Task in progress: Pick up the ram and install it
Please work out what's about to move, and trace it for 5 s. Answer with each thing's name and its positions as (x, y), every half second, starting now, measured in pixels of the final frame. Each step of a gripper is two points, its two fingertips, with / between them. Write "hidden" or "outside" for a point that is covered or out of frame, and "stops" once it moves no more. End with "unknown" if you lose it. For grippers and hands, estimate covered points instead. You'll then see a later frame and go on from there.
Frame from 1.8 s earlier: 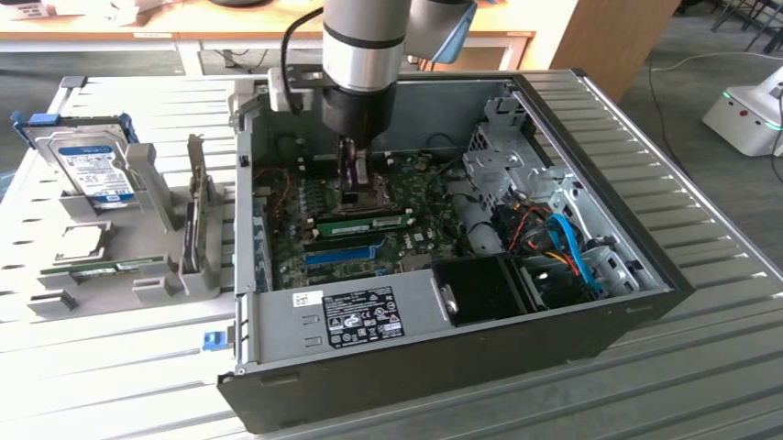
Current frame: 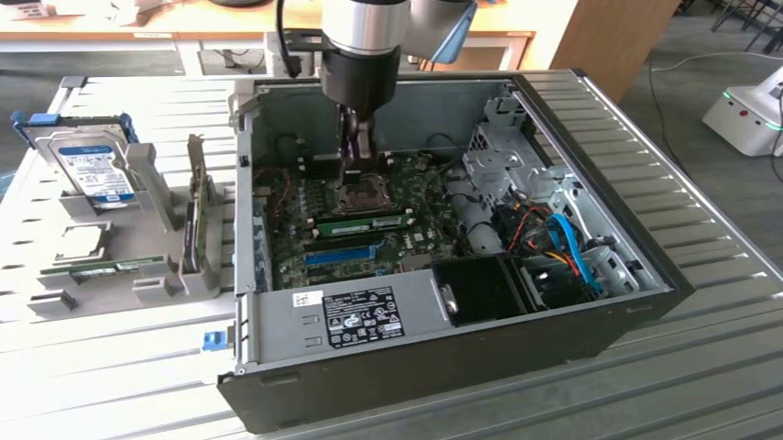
black robot gripper: (352, 175)/(352, 171) (353, 170)/(353, 167) (353, 166)/(353, 162) (354, 162)/(354, 158) (354, 159)/(354, 155) (354, 158)/(354, 154) (358, 158)/(358, 154) (364, 158)/(364, 154) (372, 158)/(372, 154) (378, 158)/(378, 154) (382, 158)/(382, 154)

